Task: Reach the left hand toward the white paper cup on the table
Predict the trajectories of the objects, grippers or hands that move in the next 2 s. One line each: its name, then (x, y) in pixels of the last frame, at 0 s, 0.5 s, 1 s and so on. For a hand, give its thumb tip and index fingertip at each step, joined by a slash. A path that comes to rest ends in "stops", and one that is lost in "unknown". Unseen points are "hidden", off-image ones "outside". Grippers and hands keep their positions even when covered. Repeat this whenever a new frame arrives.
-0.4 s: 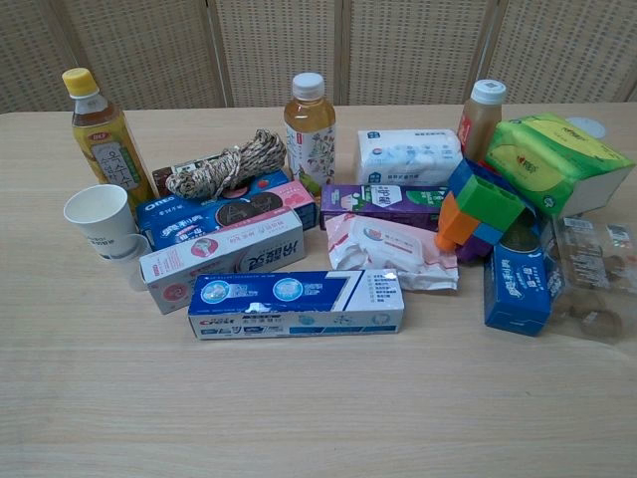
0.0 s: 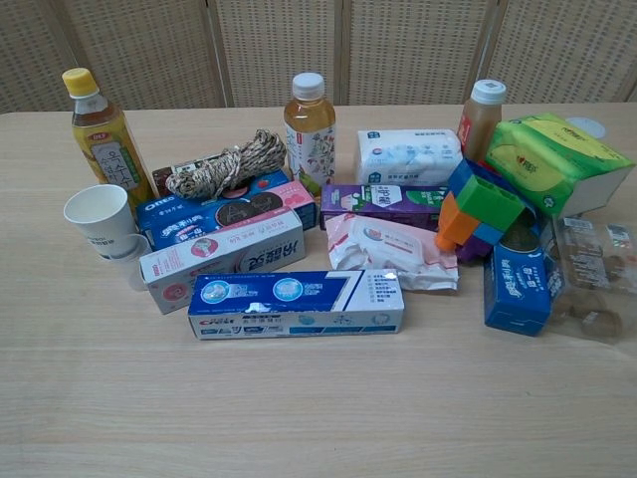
white paper cup: (105, 223) (105, 223) (105, 223) (106, 234) (84, 213)
left robot hand: outside outside (0, 224)/(27, 164) (60, 245)/(82, 202) (67, 236)/(66, 214)

